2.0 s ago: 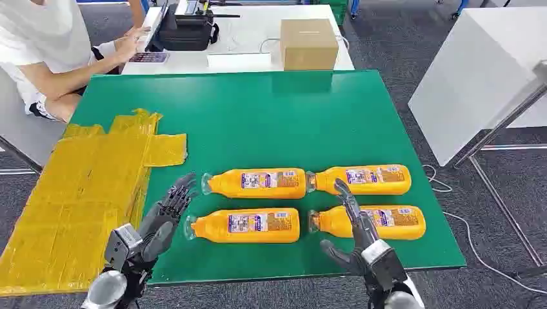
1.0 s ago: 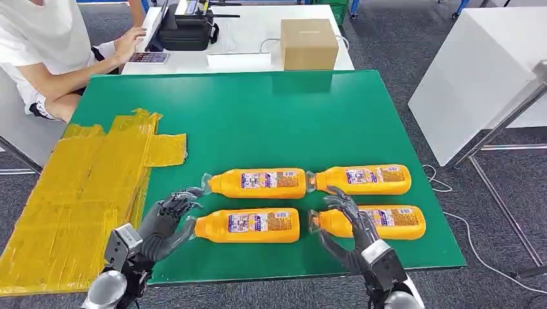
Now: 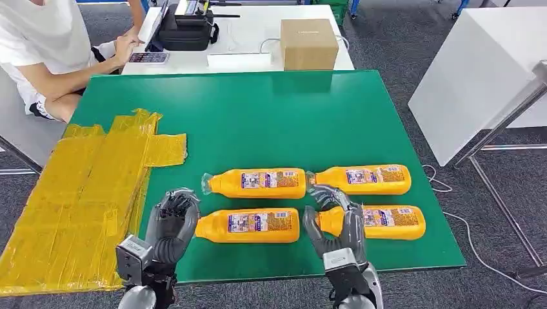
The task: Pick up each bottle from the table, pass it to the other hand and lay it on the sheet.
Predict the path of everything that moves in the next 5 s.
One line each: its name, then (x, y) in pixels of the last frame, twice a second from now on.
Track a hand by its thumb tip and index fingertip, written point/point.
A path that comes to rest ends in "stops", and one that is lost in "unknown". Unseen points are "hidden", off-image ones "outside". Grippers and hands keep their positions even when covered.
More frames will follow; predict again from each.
left robot hand: (193, 207)/(197, 196) (204, 209)/(197, 175) (215, 211)/(197, 154) (219, 208)/(201, 153) (225, 204)/(206, 151) (229, 200)/(211, 146) (234, 198)/(218, 144) (238, 197)/(223, 143) stops
right robot hand: (308, 208)/(308, 190) (307, 192)/(305, 158) (306, 175)/(302, 126) (301, 175)/(296, 132) (289, 178)/(280, 141) (279, 178)/(275, 142) (277, 186)/(276, 153) (276, 192)/(275, 161) (276, 194)/(273, 163) (276, 195)/(272, 164) (280, 193)/(277, 160)
human hand on the left: (131, 42)/(140, 41) (130, 44)/(141, 47) (129, 47)/(142, 52) (128, 47)/(138, 51) (130, 50)/(144, 55) (130, 51)/(144, 56) (129, 49)/(141, 55) (128, 48)/(139, 54) (129, 49)/(140, 55) (128, 49)/(138, 56) (124, 45)/(131, 53)

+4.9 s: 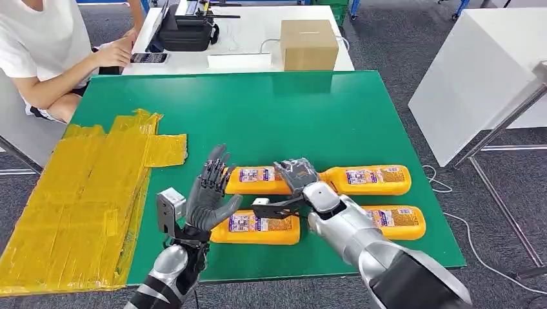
orange bottle with clear cap: (255, 180) (260, 159) (294, 120) (268, 134) (240, 144) (227, 152) (223, 156) (197, 172) (191, 174) (179, 174) (157, 157)
left robot hand: (240, 196)/(225, 145) (239, 198)/(222, 147) (229, 197)/(212, 142) (229, 184)/(211, 127) (231, 184)/(211, 128) (233, 188)/(211, 136) (233, 190)/(209, 141) (224, 189)/(211, 122) (218, 189)/(209, 126) (207, 184)/(195, 146) (193, 166)/(179, 142)
right robot hand: (279, 195)/(274, 163) (286, 184)/(287, 147) (295, 164)/(315, 130) (259, 189)/(288, 155) (238, 200)/(263, 163) (231, 204)/(250, 162) (232, 205)/(247, 160) (227, 212)/(231, 160) (226, 210)/(226, 160) (218, 216)/(219, 164) (217, 238)/(227, 169)
human hand on the left: (125, 45)/(132, 54) (123, 45)/(129, 52) (123, 46)/(130, 52) (127, 50)/(140, 56) (129, 51)/(143, 58) (130, 52)/(145, 55) (131, 54)/(145, 53) (129, 54)/(144, 51) (127, 55)/(140, 52) (124, 53)/(134, 52) (120, 49)/(129, 50)

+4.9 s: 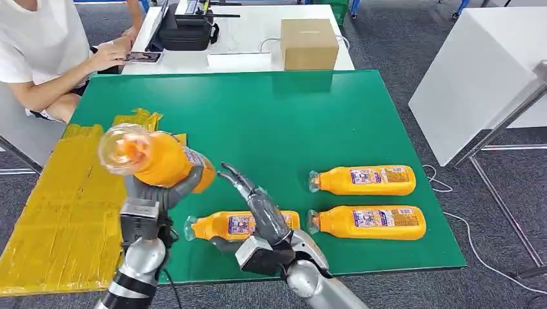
orange bottle with clear cap: (159, 160) (147, 143) (137, 159) (128, 174) (127, 176) (133, 177) (133, 178) (132, 179) (132, 179) (137, 157) (154, 66)
left robot hand: (200, 168)/(185, 148) (164, 160)/(156, 119) (155, 167)/(151, 134) (145, 174)/(146, 148) (147, 178)/(146, 152) (154, 178)/(151, 148) (176, 162)/(159, 117) (191, 154)/(164, 97) (188, 165)/(159, 107) (189, 171)/(159, 111) (193, 170)/(163, 110)
right robot hand: (211, 240)/(219, 172) (239, 229)/(258, 156) (245, 230)/(252, 164) (250, 231)/(246, 171) (261, 231)/(243, 183) (264, 225)/(244, 178) (254, 222)/(237, 176) (244, 229)/(228, 181) (239, 252)/(221, 196) (242, 247)/(232, 194) (250, 244)/(242, 196)
human hand on the left: (121, 49)/(129, 50) (120, 49)/(128, 50) (127, 45)/(139, 42) (134, 41)/(149, 34) (133, 33)/(148, 26) (133, 35)/(148, 32) (132, 39)/(145, 39) (130, 40)/(141, 42) (126, 61)/(132, 63) (121, 147)/(120, 164) (142, 76)/(163, 90)

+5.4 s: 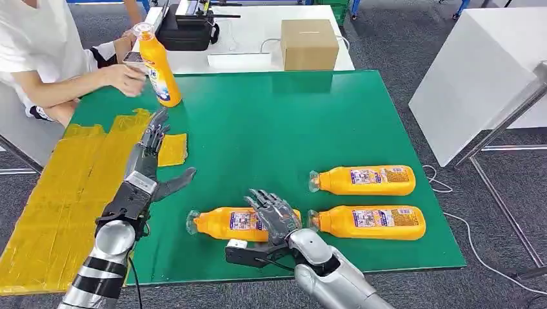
orange bottle with clear cap: (246, 224) (245, 216) (246, 208) (266, 185) (290, 158) (282, 156) (257, 162) (219, 176) (209, 180) (206, 181) (202, 182)
left robot hand: (195, 169)/(166, 108) (205, 168)/(178, 105) (209, 168)/(184, 104) (209, 173)/(184, 111) (211, 182)/(192, 125) (219, 186)/(211, 134) (222, 191)/(223, 140) (221, 194)/(224, 142) (220, 194)/(222, 144) (216, 191)/(217, 151) (213, 188)/(213, 158)
right robot hand: (253, 244)/(244, 198) (253, 235)/(242, 195) (254, 229)/(243, 190) (268, 212)/(272, 172) (285, 189)/(309, 151) (277, 188)/(303, 148) (257, 195)/(276, 151) (230, 210)/(235, 161) (223, 214)/(223, 164) (220, 214)/(221, 165) (218, 214)/(219, 166)
human hand on the left: (137, 68)/(146, 77) (132, 54)/(143, 60) (134, 55)/(145, 62) (134, 54)/(145, 60) (131, 51)/(142, 56) (130, 49)/(140, 55) (129, 48)/(139, 54) (127, 46)/(136, 47) (126, 44)/(134, 40) (126, 44)/(134, 47) (126, 44)/(135, 54)

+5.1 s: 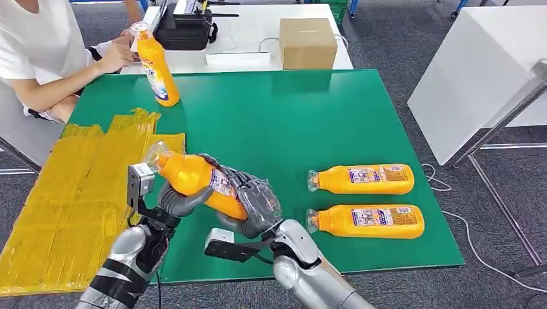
orange bottle with clear cap: (202, 182) (185, 156) (138, 159) (122, 179) (126, 191) (127, 192) (127, 188) (125, 175) (123, 135) (120, 96) (119, 72)
left robot hand: (212, 188)/(212, 160) (208, 171)/(180, 137) (160, 177)/(161, 141) (147, 189)/(148, 161) (151, 194)/(154, 165) (154, 191)/(153, 159) (153, 181)/(135, 144) (150, 169)/(112, 125) (146, 172)/(114, 124) (142, 174)/(116, 122) (144, 173)/(125, 120)
right robot hand: (217, 214)/(219, 166) (220, 228)/(234, 163) (254, 219)/(276, 153) (282, 213)/(312, 152) (284, 212)/(313, 152) (283, 211)/(313, 151) (295, 209)/(327, 152) (315, 204)/(347, 152) (331, 196)/(353, 145) (346, 188)/(359, 138) (357, 181)/(364, 137)
human hand on the left: (127, 44)/(135, 55) (127, 44)/(135, 55) (126, 45)/(134, 56) (127, 44)/(135, 55) (127, 44)/(135, 55) (123, 46)/(133, 54) (110, 93)/(114, 106) (95, 148)/(91, 171) (98, 122)/(99, 141) (101, 96)/(106, 111) (110, 72)/(119, 83)

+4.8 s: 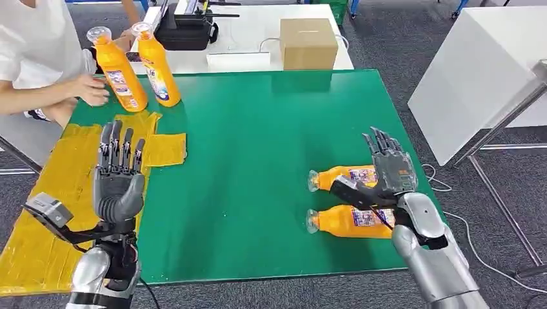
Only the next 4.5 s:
orange bottle with clear cap: (365, 180) (365, 173) (364, 169) (366, 173) (365, 173) (361, 168) (348, 155) (328, 138) (297, 146) (265, 157)
left robot hand: (139, 175)/(118, 121) (152, 169)/(134, 119) (158, 163)/(144, 118) (162, 161)/(148, 119) (164, 162)/(150, 121) (165, 162)/(150, 122) (175, 164)/(162, 121) (192, 167)/(181, 121) (218, 173)/(212, 121) (233, 180)/(227, 127)
right robot hand: (356, 183)/(363, 134) (358, 179)/(365, 141) (360, 181)/(363, 150) (362, 184)/(363, 158) (361, 184)/(363, 158) (357, 182)/(362, 154) (341, 172)/(355, 145) (317, 157)/(343, 132) (282, 166)/(313, 146) (255, 179)/(284, 154)
human hand on the left: (103, 80)/(110, 93) (122, 60)/(132, 68) (130, 51)/(141, 58) stops

